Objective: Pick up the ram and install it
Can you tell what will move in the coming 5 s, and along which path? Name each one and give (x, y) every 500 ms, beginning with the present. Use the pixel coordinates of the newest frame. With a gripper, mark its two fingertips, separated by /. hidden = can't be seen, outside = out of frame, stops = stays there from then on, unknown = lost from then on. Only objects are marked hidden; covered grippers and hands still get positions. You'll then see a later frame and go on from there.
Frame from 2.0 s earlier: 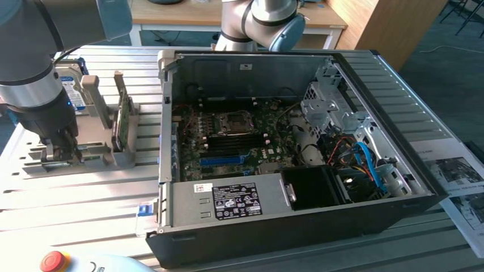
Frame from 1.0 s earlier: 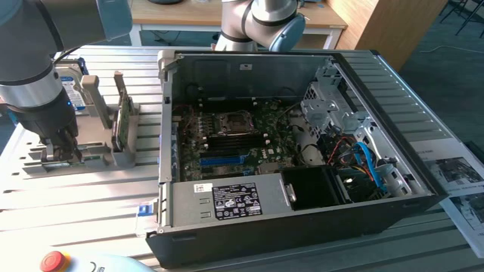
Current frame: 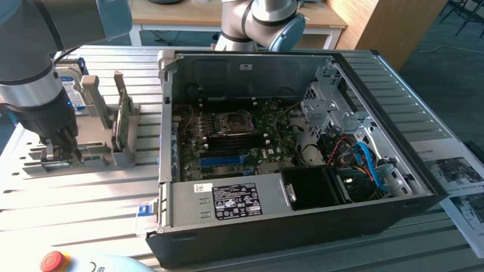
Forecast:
green RAM stick: (63, 162) (61, 161) (60, 159) (59, 157) (57, 155) (55, 152) (52, 149) (49, 145) (46, 141) (43, 137) (40, 132)
gripper: (75, 160)/(75, 161) (74, 159)/(74, 159) (73, 156)/(73, 157) (72, 154)/(71, 155) (70, 152)/(70, 153) (68, 149)/(68, 150) (66, 146)/(66, 146) (64, 142)/(64, 143) (61, 138)/(61, 139) (59, 134)/(58, 135) (56, 130)/(56, 130)

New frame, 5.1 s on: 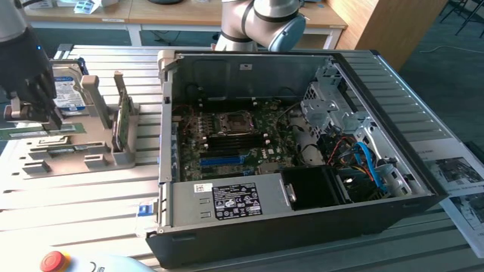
green RAM stick: (39, 131) (36, 126) (33, 121) (29, 115) (23, 105) (16, 95) (14, 93) (14, 93) (17, 93) (20, 94) (23, 94)
gripper: (55, 129)/(55, 129) (52, 124)/(52, 124) (49, 118)/(49, 119) (46, 113)/(45, 114) (42, 107)/(42, 108) (33, 93)/(33, 94) (32, 91)/(31, 92) (32, 91)/(32, 92) (34, 91)/(34, 92) (37, 91)/(37, 92) (41, 91)/(40, 92)

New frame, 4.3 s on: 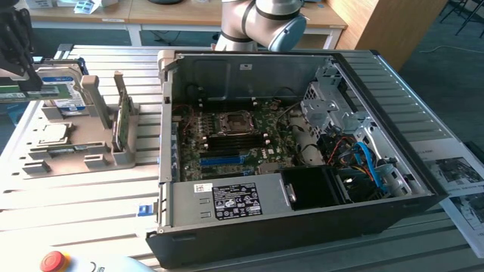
green RAM stick: (19, 94) (22, 94) (25, 94) (28, 94) (32, 94) (37, 95) (42, 96) (42, 96) (43, 96) (42, 94) (41, 91)
gripper: (36, 91)/(36, 92) (39, 91)/(39, 92) (43, 91)/(42, 92) (46, 92)/(46, 93) (51, 92)/(50, 93) (55, 93)/(55, 94) (60, 94)/(60, 95) (62, 94)/(62, 95) (62, 94)/(62, 95) (61, 92)/(61, 93) (59, 89)/(59, 90)

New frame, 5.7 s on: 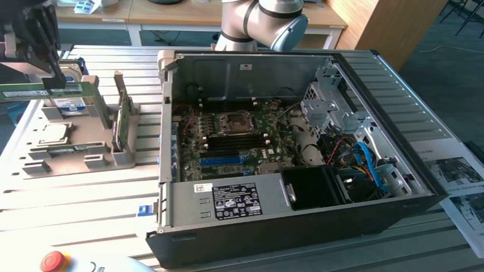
green RAM stick: (41, 91) (44, 91) (47, 92) (50, 92) (55, 93) (61, 93) (67, 94) (73, 95) (79, 96) (91, 97) (103, 99)
gripper: (59, 88)/(58, 89) (61, 89)/(60, 89) (64, 89)/(64, 90) (68, 89)/(68, 90) (74, 90)/(74, 91) (80, 91)/(80, 91) (86, 91)/(86, 92) (92, 92)/(92, 93) (98, 93)/(98, 94) (109, 95)/(108, 96) (122, 97)/(122, 97)

